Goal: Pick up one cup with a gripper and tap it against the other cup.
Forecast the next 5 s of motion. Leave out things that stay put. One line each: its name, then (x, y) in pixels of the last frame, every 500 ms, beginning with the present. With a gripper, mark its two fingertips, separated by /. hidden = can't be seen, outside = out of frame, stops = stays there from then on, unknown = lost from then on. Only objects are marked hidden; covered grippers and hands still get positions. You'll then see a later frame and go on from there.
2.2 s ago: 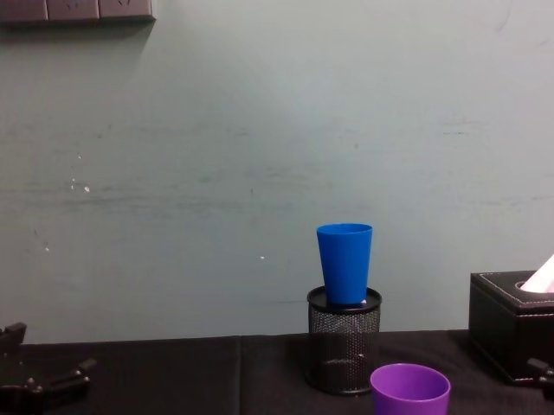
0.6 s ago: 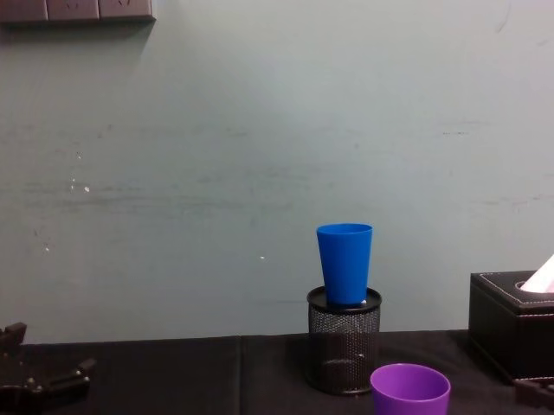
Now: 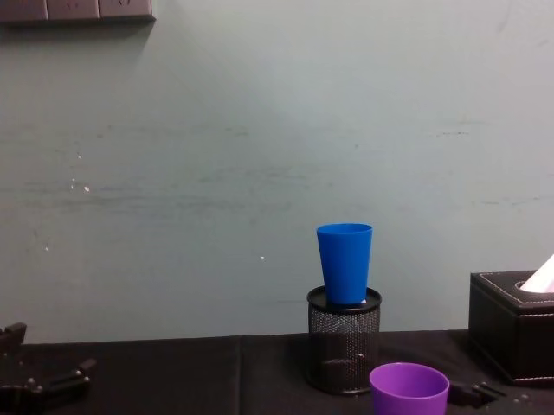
purple plastic cup: (409, 410) (409, 410) (412, 408) (407, 349) (408, 313) stops
right gripper: (385, 413)/(447, 391) (372, 413)/(429, 383) (378, 407)/(417, 386) (372, 338)/(416, 318) (372, 301)/(417, 280) stops

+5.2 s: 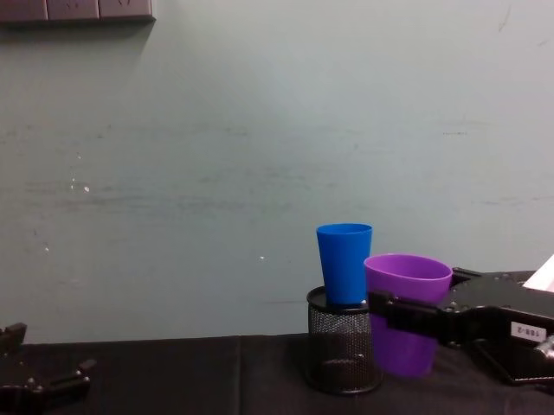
purple plastic cup: (406, 314) (390, 304) (374, 294) (366, 288) (364, 284) stops
right gripper: (370, 302)/(415, 281) (355, 292)/(398, 275) (341, 283)/(381, 269) (334, 277)/(374, 266) (333, 274)/(372, 263) (331, 275)/(370, 264) stops

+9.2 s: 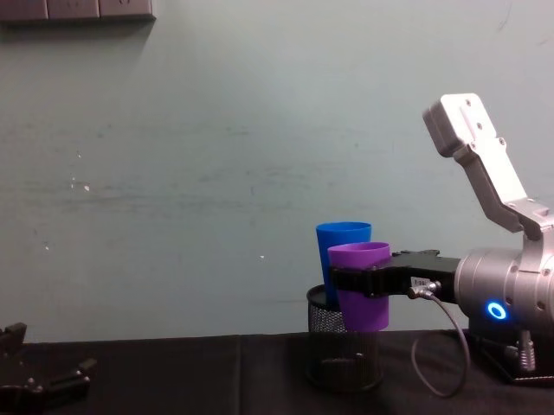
purple plastic cup: (361, 286) (361, 286) (361, 286) (361, 286) (361, 286) (361, 286) (361, 286) (361, 286) (361, 286) (361, 286) (373, 305)
right gripper: (330, 275)/(368, 265) (330, 275)/(368, 265) (330, 275)/(368, 265) (330, 275)/(368, 265) (330, 275)/(368, 265) (330, 275)/(368, 265) (330, 275)/(368, 265) (330, 275)/(368, 265) (330, 275)/(368, 265) (330, 275)/(368, 265) (340, 294)/(380, 282)

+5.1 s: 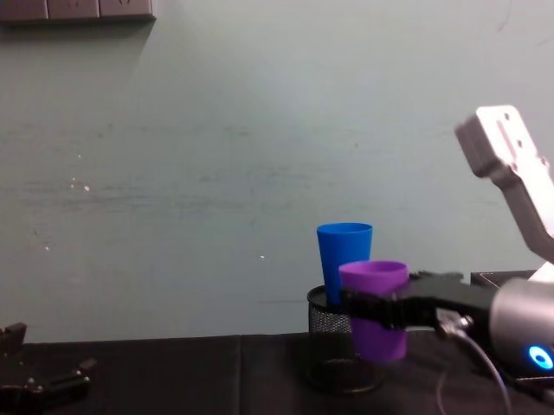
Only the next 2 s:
purple plastic cup: (377, 310) (388, 358) (400, 407) stops
right gripper: (342, 299)/(383, 286) (349, 352)/(401, 334) (357, 405)/(418, 382) (419, 373)/(480, 352) (481, 341)/(542, 322)

